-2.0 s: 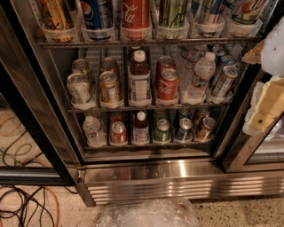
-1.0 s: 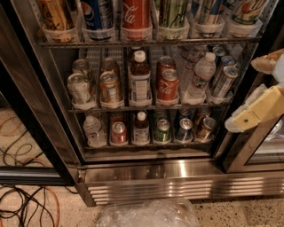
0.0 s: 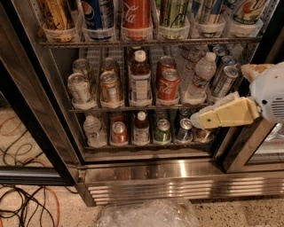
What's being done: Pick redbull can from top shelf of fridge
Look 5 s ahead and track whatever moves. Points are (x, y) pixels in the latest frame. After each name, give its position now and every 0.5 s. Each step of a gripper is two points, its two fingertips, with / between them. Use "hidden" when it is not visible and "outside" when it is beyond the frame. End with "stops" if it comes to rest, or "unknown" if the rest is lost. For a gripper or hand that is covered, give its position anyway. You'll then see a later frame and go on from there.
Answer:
robot gripper with yellow fingers: (193, 119)/(242, 68) (191, 117)/(244, 68) (184, 114)/(246, 67) (174, 103)/(245, 59) (163, 78)/(240, 39) (154, 76)/(232, 35) (155, 63)/(233, 23) (165, 51)/(244, 17) (161, 50)/(238, 19) (168, 52)/(249, 26) (171, 52)/(252, 31)

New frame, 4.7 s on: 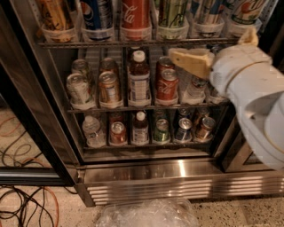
robot gripper with yellow fingers: (170, 52)/(252, 28) (171, 52)/(252, 32) (171, 52)/(252, 33) (169, 49)/(249, 32) (170, 44)/(250, 31) (176, 40)/(246, 30) (190, 33)/(228, 27) (184, 35)/(235, 28) (183, 34)/(235, 26) (184, 29)/(233, 21) (189, 20)/(236, 13)

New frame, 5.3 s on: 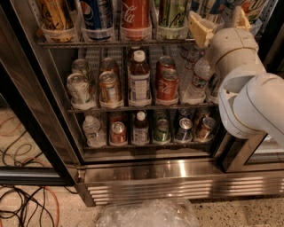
blue and silver Red Bull can: (210, 14) (210, 14) (210, 14) (210, 14) (209, 13) (209, 12) (213, 8) (218, 5) (223, 3) (218, 5) (219, 12)
robot gripper with yellow fingers: (192, 14)/(238, 8) (191, 10)/(235, 5) (189, 5)/(231, 0) (192, 4)/(228, 0) (195, 3)/(225, 0) (197, 2)/(224, 0) (198, 0)/(225, 0) (202, 0)/(231, 0) (206, 0)/(237, 0) (201, 4)/(234, 0) (201, 15)/(236, 5)

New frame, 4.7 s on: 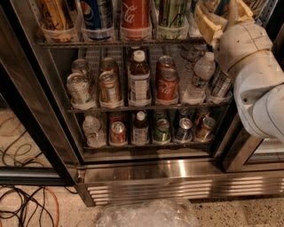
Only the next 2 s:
blue and silver Red Bull can: (217, 6) (220, 15) (235, 21) (223, 26) (219, 25)
robot gripper with yellow fingers: (199, 5)/(233, 0) (202, 20)/(237, 7) (216, 27)/(254, 13) (204, 37)/(241, 19) (201, 35)/(237, 18)

